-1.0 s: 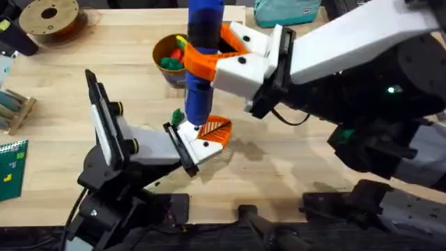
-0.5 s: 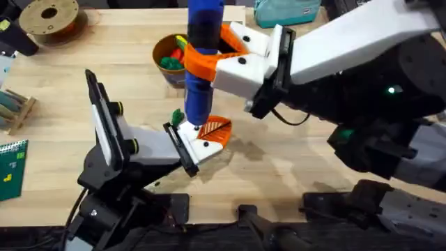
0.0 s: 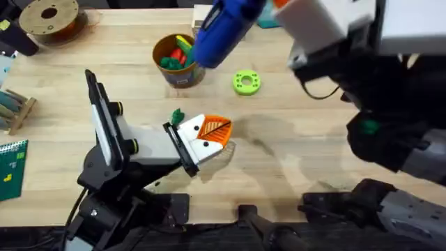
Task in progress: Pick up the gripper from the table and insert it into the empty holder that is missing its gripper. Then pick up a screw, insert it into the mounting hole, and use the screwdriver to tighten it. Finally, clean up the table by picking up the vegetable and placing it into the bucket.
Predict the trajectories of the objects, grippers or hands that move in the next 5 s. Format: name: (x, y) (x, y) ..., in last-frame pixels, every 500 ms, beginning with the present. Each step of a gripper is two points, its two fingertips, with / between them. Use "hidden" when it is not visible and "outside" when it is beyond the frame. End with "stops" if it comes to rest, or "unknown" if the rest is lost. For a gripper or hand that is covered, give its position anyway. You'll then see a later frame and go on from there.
blue electric screwdriver: (240, 7) (268, 40) (295, 73) (293, 72) stops
green toy vegetable: (174, 126) (174, 126) (174, 126) (174, 126) (174, 126) (174, 126) (174, 126) (174, 126) (174, 128) (171, 77) (176, 43)
left gripper: (230, 121)/(231, 123) (230, 121)/(231, 123) (230, 121)/(231, 123) (216, 109)/(230, 121) (202, 98)/(229, 118) (166, 98)/(202, 109) (161, 109)/(198, 118) (159, 120)/(192, 128) (169, 128)/(180, 131) (166, 75)/(178, 79) (171, 40)/(181, 43)
right gripper: (254, 0)/(275, 0) (273, 40)/(286, 33) (292, 80)/(298, 66) (285, 84)/(297, 63) (279, 88)/(297, 61) stops

